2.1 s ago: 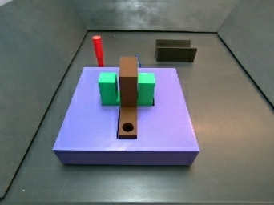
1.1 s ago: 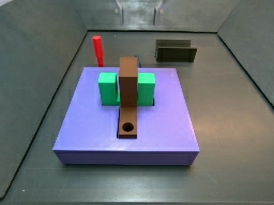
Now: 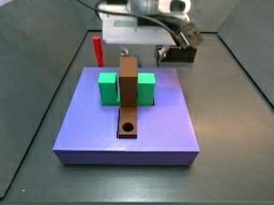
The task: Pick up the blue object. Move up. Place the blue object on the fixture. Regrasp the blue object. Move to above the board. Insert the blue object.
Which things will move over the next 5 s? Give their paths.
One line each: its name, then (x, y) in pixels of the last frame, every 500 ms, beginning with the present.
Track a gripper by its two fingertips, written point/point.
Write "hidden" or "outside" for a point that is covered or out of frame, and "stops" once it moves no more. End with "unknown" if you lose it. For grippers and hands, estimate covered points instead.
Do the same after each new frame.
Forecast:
blue hexagonal peg: (138, 62) (138, 62) (140, 62) (142, 61) (142, 59) (142, 56) (143, 50) (146, 41) (158, 34) (172, 22) (174, 28)
gripper: (157, 65)/(128, 65) (157, 73)/(129, 72) (150, 75)/(133, 74) (148, 74)/(136, 73) (148, 71)/(135, 70) (147, 70)/(135, 70) (148, 56)/(135, 56) (152, 47)/(139, 47) (166, 36)/(152, 37) (183, 19)/(168, 21) (188, 18)/(174, 19)

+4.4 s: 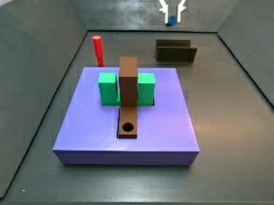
blue hexagonal peg: (171, 21) (174, 27) (176, 32) (179, 38) (179, 39) (180, 42) stops
gripper: (180, 21)/(165, 23) (188, 17)/(173, 18) (184, 31)/(170, 31) (188, 37)/(175, 37) (189, 37)/(176, 37) (188, 41)/(175, 41) (186, 43)/(174, 42) (191, 43)/(169, 43) (197, 34)/(169, 34) (206, 21)/(178, 24) (215, 12)/(186, 17)

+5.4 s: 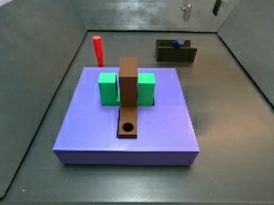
gripper: (214, 13)/(186, 18) (210, 10)/(182, 18) (207, 12)/(180, 21) (206, 21)/(178, 28) (202, 29)/(174, 34) (198, 37)/(171, 40) (195, 41)/(167, 43) (194, 43)/(167, 45) (186, 43)/(173, 44) stops

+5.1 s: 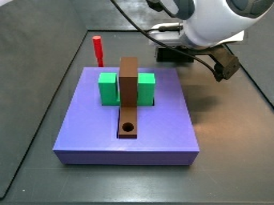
blue hexagonal peg: hidden (189, 9) hidden hidden hidden hidden hidden hidden (119, 41) (125, 74) (126, 84)
gripper: (187, 44)/(175, 45) (197, 3)/(182, 4) outside outside outside outside outside outside (135, 18)/(101, 15) (140, 64)/(108, 62) (141, 76)/(111, 74)

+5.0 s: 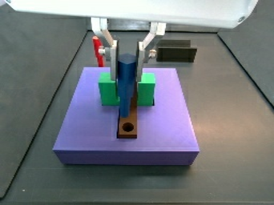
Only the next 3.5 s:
blue hexagonal peg: (126, 84) (129, 95) (132, 99) (133, 102) (132, 103) (134, 104) (127, 107) (127, 112)
gripper: (141, 76)/(111, 74) (143, 87)/(115, 85) (147, 94)/(120, 92) (147, 98)/(119, 96) (147, 100)/(118, 98) (149, 100)/(120, 98) (141, 103)/(113, 101) (140, 109)/(113, 106)

